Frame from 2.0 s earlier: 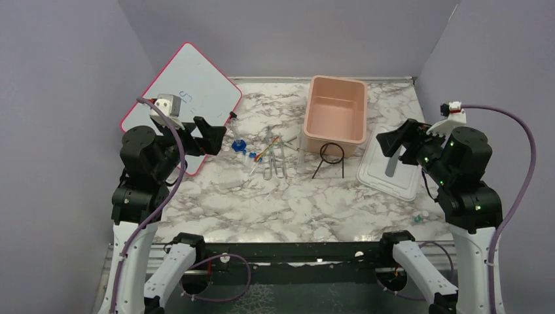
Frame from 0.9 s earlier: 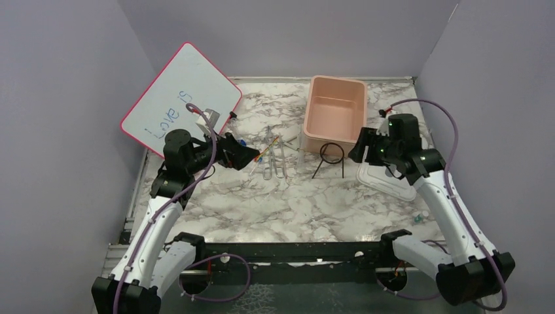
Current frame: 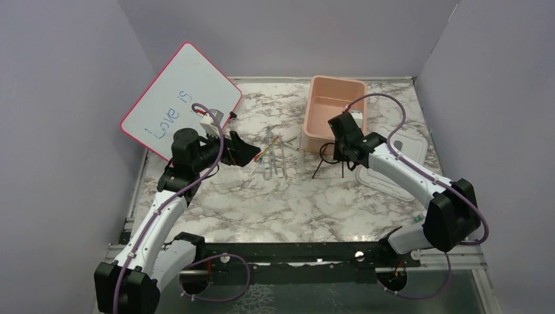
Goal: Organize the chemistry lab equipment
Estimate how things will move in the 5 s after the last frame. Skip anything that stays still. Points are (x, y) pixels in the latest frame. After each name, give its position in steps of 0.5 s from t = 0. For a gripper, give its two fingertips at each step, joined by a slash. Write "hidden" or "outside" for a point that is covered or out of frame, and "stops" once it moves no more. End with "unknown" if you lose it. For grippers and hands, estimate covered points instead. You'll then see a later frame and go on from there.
black wire tripod stand: (330, 160) (332, 162) (325, 140) (332, 106) (329, 103) (326, 108) (325, 107) hidden hidden hidden (326, 108)
robot's left gripper: (242, 143)/(260, 148) (241, 142)/(259, 147) (240, 142)/(258, 147) (239, 142)/(257, 147) (240, 145)/(259, 148) (241, 146)/(260, 150) (241, 146)/(260, 150) (238, 142)/(257, 146) (221, 143)/(243, 141) (199, 143)/(223, 136) (192, 143)/(216, 134)
robot's right gripper: (339, 154)/(344, 154) (343, 156)/(344, 156) (340, 133)/(341, 133) (338, 95)/(338, 95) (345, 92)/(345, 92) (336, 100)/(336, 100) (331, 100)/(336, 100) (332, 91)/(344, 92) (289, 125)/(301, 122) (251, 153)/(262, 149) (229, 138)/(239, 131)

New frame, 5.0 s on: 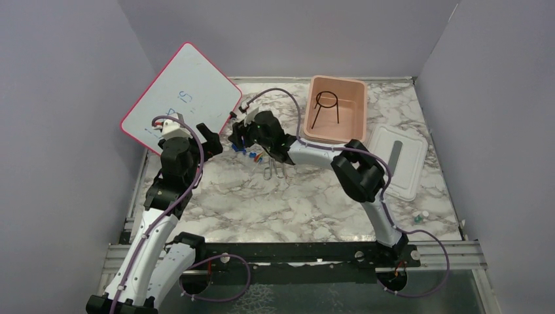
graduated cylinder with blue base: (237, 138) (238, 135) (247, 129) (271, 156) (279, 160) (282, 160) (288, 153) (312, 128) (337, 123) hidden hidden
robot's left gripper: (192, 143)/(216, 134) (192, 143)/(217, 134) (203, 139)/(227, 134) (253, 140)/(265, 145) (277, 153)/(281, 156) (284, 159)/(285, 161) (284, 151)/(286, 152) (260, 134)/(279, 138) (249, 136)/(270, 142) (249, 144)/(270, 150) (249, 145)/(270, 150)
robot's right gripper: (229, 138)/(238, 131) (227, 122)/(231, 119) (234, 105)/(238, 102) (260, 135)/(263, 133) (271, 134)/(274, 132) (274, 135)/(279, 134) (279, 140)/(281, 140) (308, 108)/(311, 108) (336, 108)/(340, 108) (340, 123)/(344, 123) (338, 125)/(347, 125)

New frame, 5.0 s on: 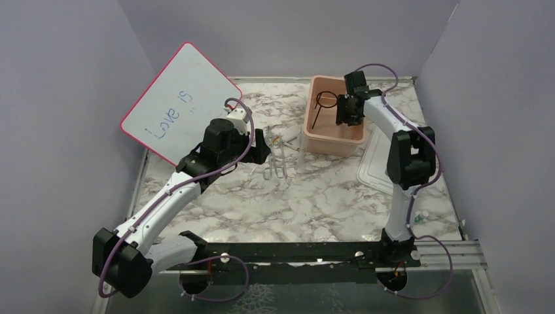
metal crucible tongs: (273, 154) (273, 154) (273, 154) (273, 154) (273, 154) (274, 151) (275, 133) (291, 117) (342, 107) (343, 116) (343, 123)
robot's left gripper: (249, 145)/(270, 150) (245, 144)/(267, 148) (217, 141)/(242, 138) (206, 141)/(233, 136) (210, 143)/(236, 139) (214, 142)/(240, 139) stops
robot's right gripper: (339, 123)/(348, 124) (332, 111)/(340, 111) (269, 145)/(277, 143) (265, 151)/(273, 149) (269, 156)/(277, 153) (271, 154)/(273, 154) (274, 148)/(275, 148) (289, 111)/(290, 110) (344, 106)/(345, 106) (342, 120)/(343, 120) (340, 129)/(341, 129)

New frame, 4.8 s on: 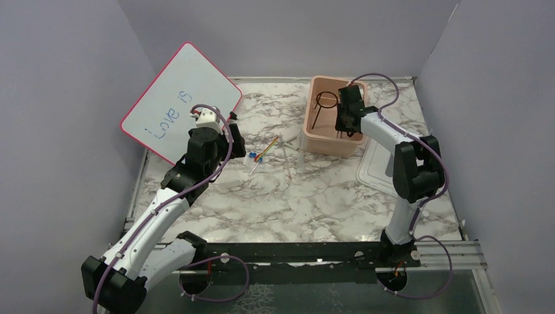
white clay triangle: (274, 146) (274, 146) (274, 146) hidden hidden hidden hidden hidden (332, 107) (340, 109) hidden
robot's left gripper: (217, 141)/(242, 139) (218, 142)/(243, 140) (219, 142)/(244, 140) (214, 141)/(240, 137) (207, 142)/(233, 137) (207, 142)/(233, 136) (207, 142)/(233, 136) (208, 142)/(233, 137) (228, 138)/(252, 138) (238, 137)/(260, 137) (238, 136)/(260, 137)
robot's right gripper: (341, 128)/(341, 128) (337, 131)/(346, 133) (334, 108)/(344, 110) (269, 139)/(278, 138) (263, 155)/(268, 155) (262, 155)/(266, 155) (263, 156)/(264, 156) (273, 131)/(274, 131) (334, 113)/(335, 113) (340, 129)/(341, 129) (341, 132)/(344, 133)

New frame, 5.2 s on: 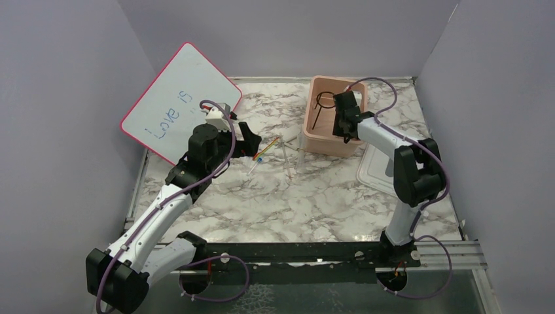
thin glass thermometer: (286, 159) (286, 159) (286, 159) (286, 159) (285, 154) (284, 148) (283, 143) (327, 109) (341, 112) (342, 122) (343, 124)
robot's left gripper: (238, 136)/(260, 137) (234, 137)/(258, 136) (213, 136)/(238, 131) (209, 137)/(234, 130) (210, 138)/(235, 131) (211, 138)/(235, 131) (211, 138)/(236, 131) (216, 138)/(241, 133) (223, 139)/(247, 135) (224, 141)/(248, 137) (228, 143)/(252, 141)
robot's right gripper: (340, 131)/(347, 132) (336, 111)/(347, 113) (281, 145)/(290, 142) (280, 155)/(285, 153) (283, 157)/(288, 156) (284, 156)/(284, 156) (281, 146)/(281, 146) (317, 112)/(317, 112) (346, 116)/(346, 116) (345, 125)/(345, 125) (342, 123)/(348, 124)

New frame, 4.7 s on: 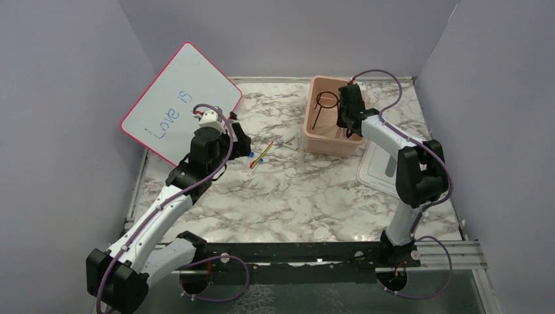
wire test tube brush: (290, 146) (290, 146) (290, 146) (290, 146) hidden hidden hidden hidden (333, 127) stops
robot's left gripper: (225, 142)/(249, 138) (238, 143)/(258, 142) (266, 142)/(279, 142) (280, 136)/(289, 138) (285, 138)/(289, 140) (284, 139)/(285, 139) (270, 120)/(271, 120) (306, 101)/(307, 102) (328, 127)/(328, 128) (324, 127)/(325, 128) (312, 112)/(323, 116)
robot's right gripper: (344, 121)/(346, 121) (344, 114)/(351, 116) (340, 129)/(345, 130) (340, 142)/(345, 143) (341, 144)/(346, 145) (341, 144)/(346, 145) (342, 141)/(347, 142) (355, 133)/(360, 135) (361, 135)/(367, 137) (361, 136)/(366, 138) (357, 140)/(363, 142)

